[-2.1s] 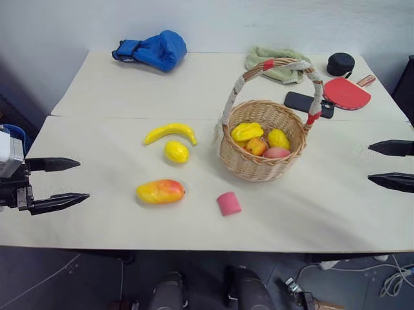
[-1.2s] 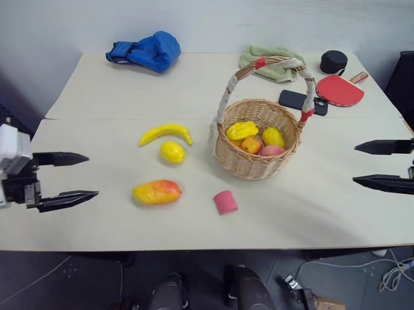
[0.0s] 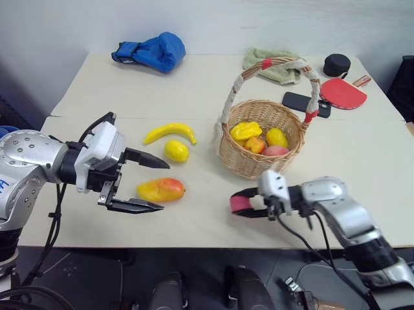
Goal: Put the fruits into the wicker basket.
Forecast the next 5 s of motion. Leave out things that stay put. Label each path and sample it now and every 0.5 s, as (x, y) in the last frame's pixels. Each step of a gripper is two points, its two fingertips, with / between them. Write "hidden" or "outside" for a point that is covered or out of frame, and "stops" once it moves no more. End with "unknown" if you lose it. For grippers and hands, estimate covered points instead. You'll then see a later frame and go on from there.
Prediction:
pink foam block: (241, 203) (345, 185) (345, 190) (353, 192) stops
red and yellow mango: (158, 192) (158, 192) (158, 192) (170, 184) (190, 171) (249, 136) (267, 141) stops
yellow lemon: (177, 151) (177, 151) (177, 151) (177, 151) (177, 151) (177, 151) (177, 151) (179, 150) (184, 147) (227, 134) (279, 117)
yellow banana: (171, 132) (171, 132) (171, 132) (171, 132) (171, 132) (171, 132) (171, 132) (173, 131) (179, 130) stops
left gripper: (170, 167)/(164, 208) (191, 160)/(186, 200) (158, 172)/(153, 207) (166, 170)/(163, 203) (192, 155)/(188, 189) (249, 119)/(250, 144) (230, 124)/(231, 150) (177, 136)/(173, 167) (184, 136)/(182, 161) (226, 123)/(227, 143) (278, 105)/(282, 124)
right gripper: (231, 196)/(232, 212) (338, 177)/(327, 181) (336, 149)/(325, 175) (321, 145)/(317, 184) (319, 141)/(315, 181) (323, 137)/(314, 177) (324, 138)/(312, 175) (321, 140)/(309, 176) (318, 139)/(305, 175) (322, 140)/(306, 173) (327, 140)/(309, 170)

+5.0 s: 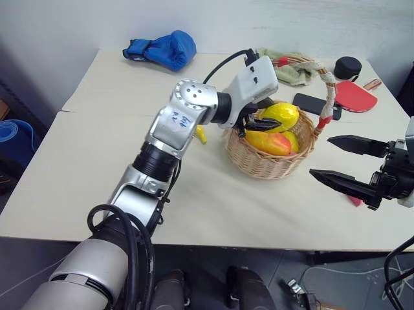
yellow lemon: (279, 117) (258, 108) (228, 135) (171, 137) (165, 141) (165, 141) (209, 130) (254, 119) (277, 119) (276, 119) (284, 120)
wicker basket: (267, 129) (267, 129) (277, 130) (273, 129) stops
left gripper: (278, 105)/(282, 124) (250, 87)/(261, 116) (239, 93)/(245, 123) (232, 99)/(240, 128) (167, 107)/(176, 134) (164, 129)/(165, 154) (209, 118)/(212, 143) (254, 108)/(259, 132) (267, 102)/(275, 129) (204, 96)/(209, 129) (186, 121)/(186, 147)
right gripper: (327, 140)/(309, 170) (332, 136)/(312, 164) (331, 131)/(310, 161) (334, 135)/(313, 163) (325, 140)/(306, 169) (316, 142)/(298, 171) (318, 141)/(299, 170) (321, 139)/(300, 169) (326, 137)/(303, 165) (332, 135)/(308, 161) (332, 141)/(308, 168)

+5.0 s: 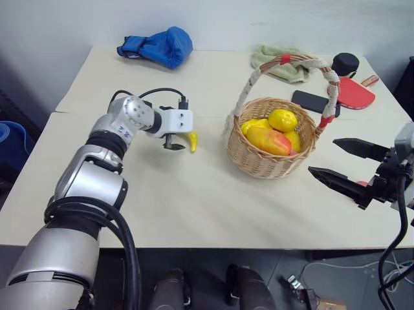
red and yellow mango: (266, 141) (266, 141) (266, 141) (266, 141) (266, 141) (273, 142) (278, 143) (275, 142) (266, 140) (268, 139) (283, 134)
yellow lemon: (284, 120) (284, 120) (284, 120) (284, 120) (284, 120) (287, 122) (290, 124) (290, 125) (281, 122) (282, 123) (297, 121)
yellow banana: (173, 130) (176, 131) (179, 134) (194, 132) (247, 129) (270, 129) (288, 128) (280, 119) (257, 114) (258, 115) (272, 111)
wicker basket: (273, 129) (273, 129) (273, 129) (273, 129) (273, 129) (277, 130) (280, 130) (279, 130) (270, 128) (274, 127) (290, 123)
left gripper: (186, 121)/(186, 147) (186, 126)/(186, 141) (187, 126)/(187, 135) (202, 121)/(204, 131) (254, 114)/(258, 125) (274, 118)/(277, 129) (289, 116)/(292, 129) (283, 91)/(290, 116) (258, 79)/(269, 112) (231, 85)/(243, 116) (210, 88)/(223, 118)
right gripper: (332, 141)/(308, 168) (332, 144)/(307, 172) (332, 144)/(307, 171) (337, 143)/(311, 170) (357, 142)/(328, 167) (359, 140)/(329, 164) (358, 137)/(328, 162) (350, 133)/(321, 158) (353, 122)/(320, 141) (337, 120)/(319, 134) (339, 118)/(333, 127)

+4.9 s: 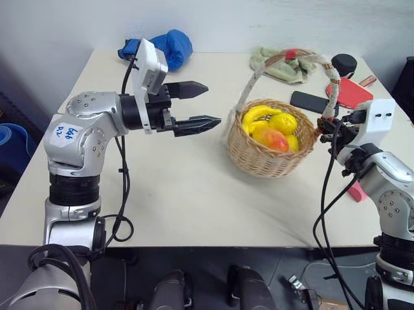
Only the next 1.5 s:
red and yellow mango: (270, 138) (328, 125) (361, 133) (361, 133)
yellow lemon: (283, 124) (350, 118) (388, 138) (388, 138)
yellow banana: (259, 115) (322, 104) (362, 118) (362, 118)
wicker basket: (276, 127) (337, 117) (365, 130) (365, 130)
left gripper: (209, 89)/(221, 119) (217, 84)/(230, 115) (223, 86)/(235, 117) (221, 89)/(230, 121)
right gripper: (325, 119)/(319, 128) (388, 119)/(382, 130) (413, 139)/(409, 149) outside

